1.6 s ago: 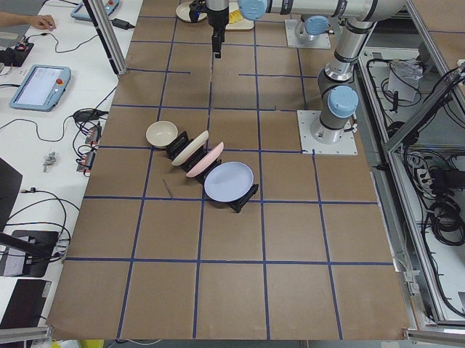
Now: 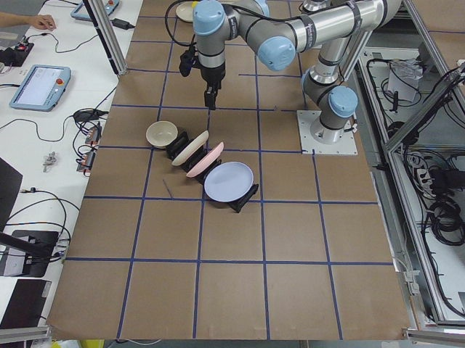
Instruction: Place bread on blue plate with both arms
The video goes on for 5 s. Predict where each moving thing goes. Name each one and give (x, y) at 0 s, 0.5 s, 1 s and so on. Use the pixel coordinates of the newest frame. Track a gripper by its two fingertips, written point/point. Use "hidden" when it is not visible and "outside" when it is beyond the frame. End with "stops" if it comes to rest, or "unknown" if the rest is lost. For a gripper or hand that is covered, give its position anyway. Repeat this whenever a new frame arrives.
blue plate: (228, 181) (228, 181) (228, 181) (228, 181) (228, 181) (228, 181) (229, 179) (229, 177) (231, 173) (256, 141) (252, 104)
robot's left gripper: (212, 106)/(218, 87) (223, 146)/(230, 125) (229, 185)/(236, 162) (218, 213)/(225, 190) (214, 209)/(220, 187) (215, 207)/(221, 185) (218, 202)/(222, 188) (219, 196)/(220, 194) (226, 189)/(227, 187) (243, 162)/(244, 160) (236, 107)/(237, 105)
robot's right gripper: outside outside (238, 2)/outside (240, 10)/(234, 3) (237, 15)/(231, 7) (235, 17)/(229, 10) (233, 19)/(226, 12) (232, 21)/(226, 14) (233, 24)/(229, 19) (232, 23)/(230, 21) (228, 14)/(228, 13)

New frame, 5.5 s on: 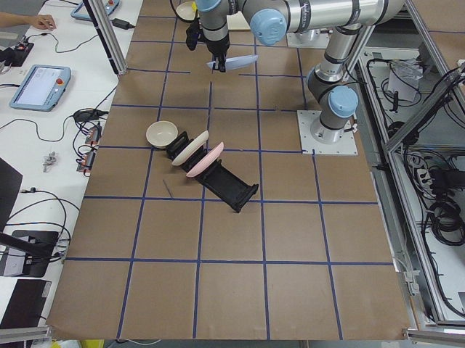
blue plate: (232, 62) (228, 59) (223, 56) (219, 55) (219, 61) (219, 67) stops
robot's left gripper: (223, 72)/(224, 70) (219, 74)/(219, 72) (221, 65)/(221, 63) (217, 64)/(217, 62) (214, 63)/(214, 61) (214, 66)/(215, 55) (213, 75)/(217, 59) (203, 76)/(211, 60) (206, 64)/(215, 49) (207, 60)/(216, 46) (204, 58)/(214, 43)
robot's right gripper: outside outside outside outside outside (203, 24)/(203, 23) (206, 38)/(206, 36) (209, 53)/(209, 51) (208, 63)/(208, 62) (208, 66)/(208, 64) (209, 70)/(208, 65)

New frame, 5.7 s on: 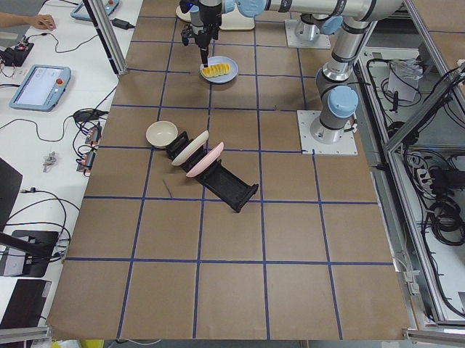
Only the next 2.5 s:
robot's left gripper: (206, 55)/(215, 41) (207, 58)/(216, 45) (211, 56)/(217, 41) (215, 55)/(217, 40) stops
robot's right gripper: (207, 68)/(206, 58) (198, 45)/(198, 34) (191, 7)/outside outside outside outside

